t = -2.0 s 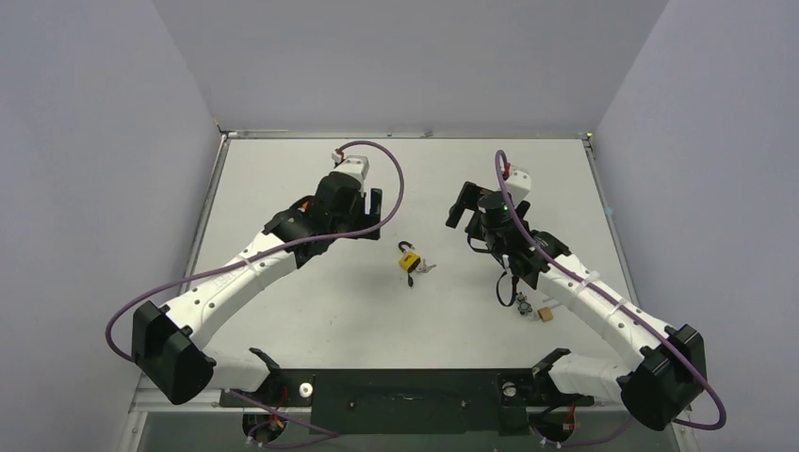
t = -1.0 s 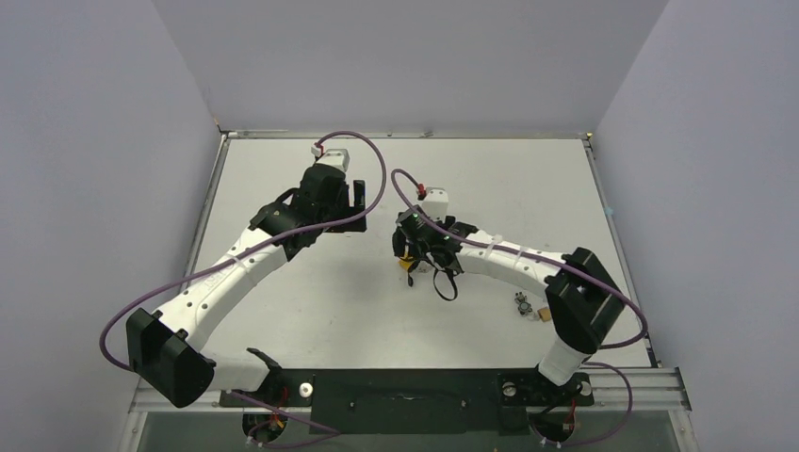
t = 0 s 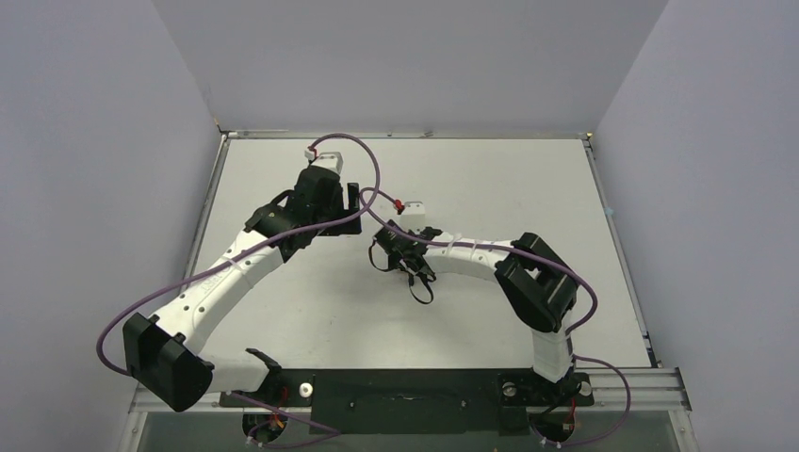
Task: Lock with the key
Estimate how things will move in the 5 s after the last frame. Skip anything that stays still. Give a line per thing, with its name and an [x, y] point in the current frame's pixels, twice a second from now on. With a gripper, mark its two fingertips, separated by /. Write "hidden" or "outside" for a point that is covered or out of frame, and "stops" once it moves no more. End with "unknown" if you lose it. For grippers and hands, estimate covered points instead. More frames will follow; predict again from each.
yellow padlock: hidden [429, 240] [430, 231] [433, 231] [434, 236] [434, 237] [434, 236] [436, 232] [431, 213] [426, 192] [425, 186]
robot's left gripper: [329, 220]/[357, 220] [343, 228]/[370, 230] [389, 186]/[406, 202] [417, 197]/[417, 221] [428, 226]/[426, 246] [424, 230]/[424, 242] [422, 229]/[423, 236] [424, 231]/[424, 231] [413, 205]/[413, 205] [408, 184]/[408, 184] [409, 184]/[409, 184]
robot's right gripper: [402, 259]/[418, 259] [425, 255]/[442, 256] [424, 236]/[441, 233] [431, 245]/[444, 238] [430, 245]/[442, 238] [430, 245]/[442, 238] [430, 244]/[443, 237] [432, 239]/[446, 232] [438, 193]/[457, 177] [434, 198]/[437, 167] [427, 201]/[424, 177]

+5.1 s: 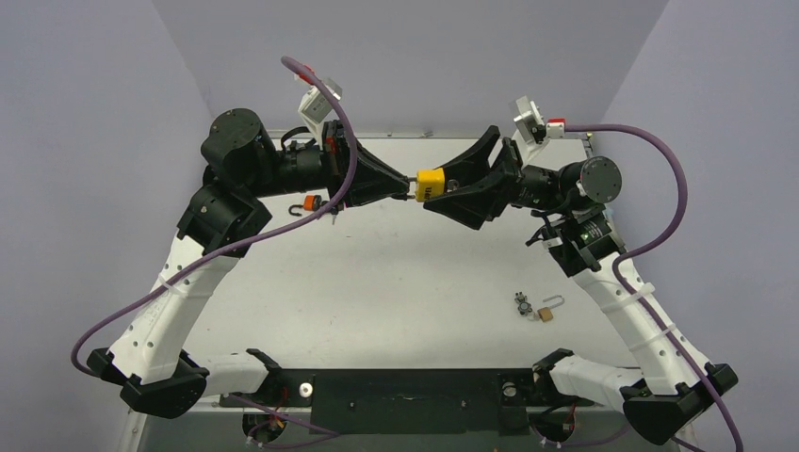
yellow padlock: [426, 186] [426, 187] [426, 187] [430, 187] [432, 186] [433, 184] [432, 184] [431, 180] [425, 179] [419, 177] [423, 169]
robot's left gripper: [408, 183]/[408, 184] [409, 185]/[409, 185] [406, 181]/[407, 187] [398, 182]/[399, 189] [400, 181]/[401, 187] [404, 182]/[404, 185] [407, 183]/[407, 183] [408, 181]/[408, 181] [415, 203]/[415, 203] [409, 194]/[409, 194] [411, 183]/[411, 183]
robot's right gripper: [425, 200]/[422, 182] [425, 197]/[424, 186] [427, 194]/[427, 186] [433, 191]/[434, 184] [435, 190]/[435, 182] [435, 190]/[435, 182] [433, 188]/[434, 181] [427, 185]/[429, 178] [419, 175]/[419, 168] [414, 170]/[416, 165] [417, 162]/[420, 157]

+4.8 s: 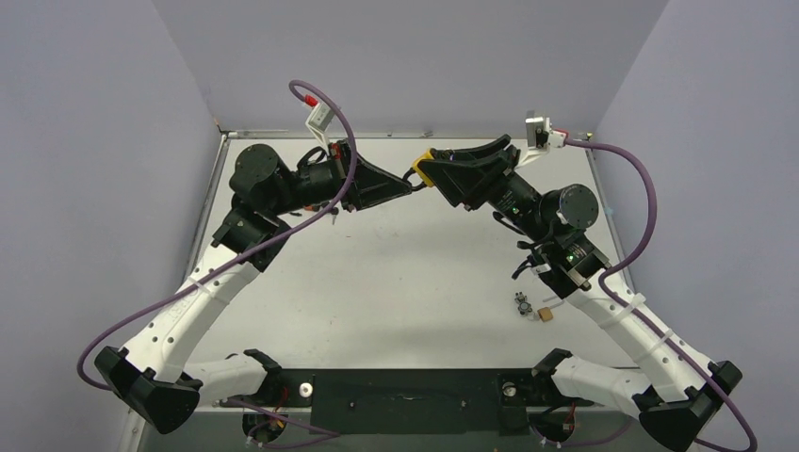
yellow padlock: [422, 171] [426, 165] [427, 160] [435, 147] [442, 141] [457, 132] [458, 135] [443, 149] [435, 163] [426, 187] [417, 210]
silver keys on ring: hidden hidden hidden hidden [471, 129] [486, 124] [487, 126] [468, 138] [457, 154] [449, 182] [442, 209]
robot's left gripper: [411, 186]/[411, 186] [411, 177]/[411, 177] [413, 172]/[413, 172] [420, 158]/[420, 158] [429, 154]/[429, 154] [439, 144]/[439, 144] [452, 140]/[452, 140] [434, 165]/[435, 165] [431, 173]/[431, 174] [416, 188]/[416, 188] [409, 216]/[409, 216]
robot's right gripper: [416, 164]/[419, 159] [417, 159]/[421, 154] [417, 156]/[421, 151] [424, 143]/[429, 138] [429, 138]/[433, 132] [439, 129]/[442, 123] [449, 123]/[452, 117] [428, 149]/[430, 144] [428, 158]/[428, 155] [450, 190]/[451, 178] [442, 209]/[438, 196]

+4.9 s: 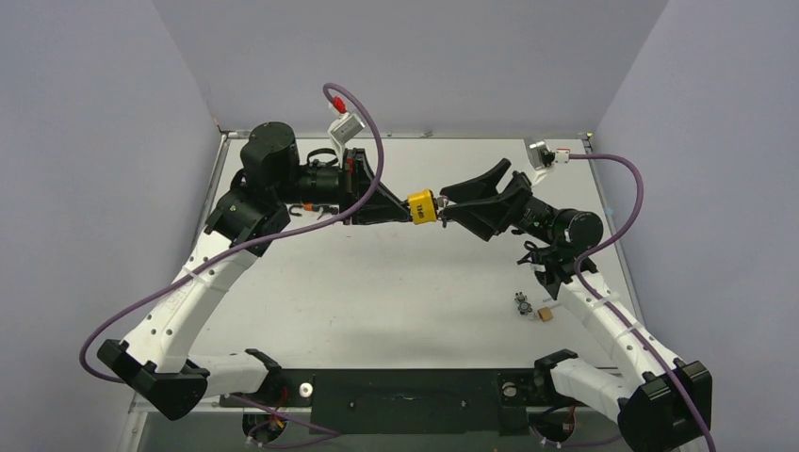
yellow padlock: [418, 209] [414, 216] [410, 223] [410, 228] [411, 233] [411, 238] [411, 241] [409, 242] [409, 244] stops
silver keys on ring: [443, 207] [438, 217] [432, 227] [432, 231] [433, 234] [436, 242] [435, 243] [433, 247] [433, 248] [441, 239] [443, 231]
robot's left gripper: [410, 214]/[410, 214] [405, 225]/[405, 225] [402, 227]/[402, 227] [398, 224]/[398, 224] [398, 226]/[398, 226] [401, 242]/[401, 242] [401, 246]/[401, 246] [400, 246]/[400, 246] [399, 248]/[399, 248] [395, 244]/[395, 245] [395, 239]/[395, 239]
robot's right gripper: [445, 207]/[441, 193] [433, 214]/[433, 209] [431, 219]/[431, 219] [450, 208]/[450, 208] [443, 224]/[445, 208] [433, 232]/[433, 221] [429, 246]/[428, 234] [428, 246]/[428, 239] [426, 245]/[426, 245] [441, 235]/[441, 235] [451, 202]/[451, 202]

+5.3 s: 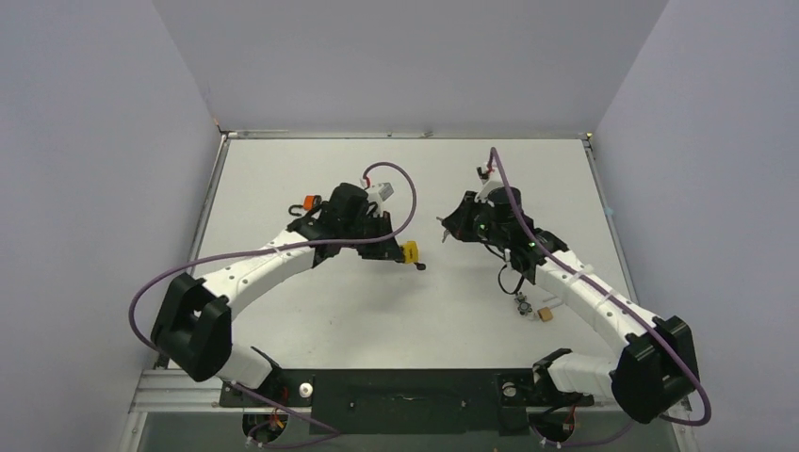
silver keys on ring: [443, 227] [435, 247] [430, 255] stops
brass long-shackle padlock: [548, 311] [548, 311] [548, 311] [548, 311] [548, 311] [548, 311] [548, 311] [547, 311] hidden [468, 236] [454, 240]
key with grey figurine keychain: [524, 306] [524, 306] [524, 306] [524, 306] [524, 306] [524, 306] [524, 306] [523, 305] [511, 299] [482, 282] [459, 276]
robot's left gripper: [403, 256]/[403, 256] [410, 250]/[410, 250] [407, 257]/[408, 256] [394, 267]/[404, 263] [384, 256]/[396, 254] [391, 256]/[403, 255] [390, 250]/[401, 250] [391, 248]/[402, 248] [394, 251]/[405, 249] [414, 223]/[423, 224] [428, 213]/[432, 216]
robot's right gripper: [444, 223]/[444, 223] [437, 247]/[437, 247] [429, 246]/[429, 246] [421, 251]/[427, 252] [447, 237]/[468, 244] [528, 266]/[544, 285] [547, 297]/[558, 313] [545, 307]/[551, 317] [534, 296]/[539, 302] [489, 244]/[497, 247] [439, 250]/[445, 248]

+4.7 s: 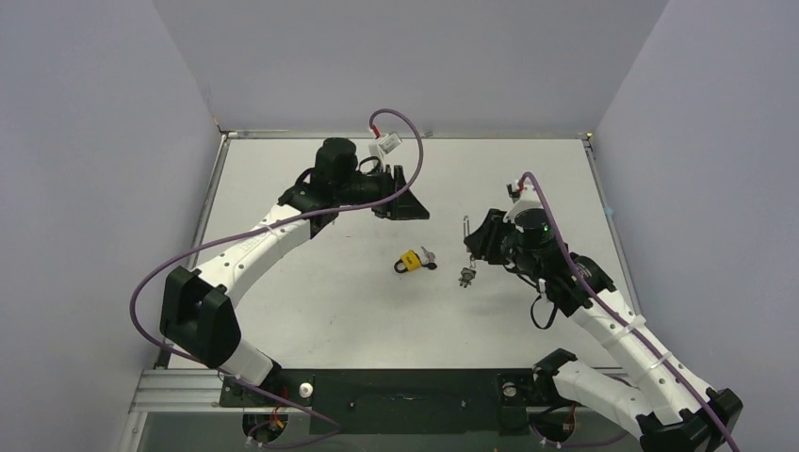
brass long-shackle padlock: [468, 236] [444, 243] [427, 250] [429, 249] [429, 239] [428, 228] [425, 208] [420, 185] [419, 183] [419, 195] [420, 215]
key with grey figurine keychain: [468, 273] [453, 278] [442, 285] [441, 285] [437, 271] [433, 257] [429, 239] [425, 221] [432, 219] [439, 234] [440, 253]
robot's left gripper: [422, 212]/[429, 214] [426, 218]/[428, 223] [424, 222]/[423, 230] [424, 234]/[423, 239] [424, 241]/[424, 243] [425, 231]/[425, 231] [414, 172]/[414, 172] [409, 170]/[409, 170] [408, 171]/[408, 171] [408, 173]/[408, 173] [402, 181]/[406, 188]
robot's right gripper: [467, 241]/[474, 242] [433, 253]/[438, 250] [428, 256]/[432, 252] [429, 256]/[433, 253] [428, 258]/[433, 254] [431, 247]/[452, 234] [435, 204]/[457, 182] [419, 206]/[429, 182] [413, 203]/[417, 188] [414, 198]/[415, 193] [415, 209]/[416, 205]

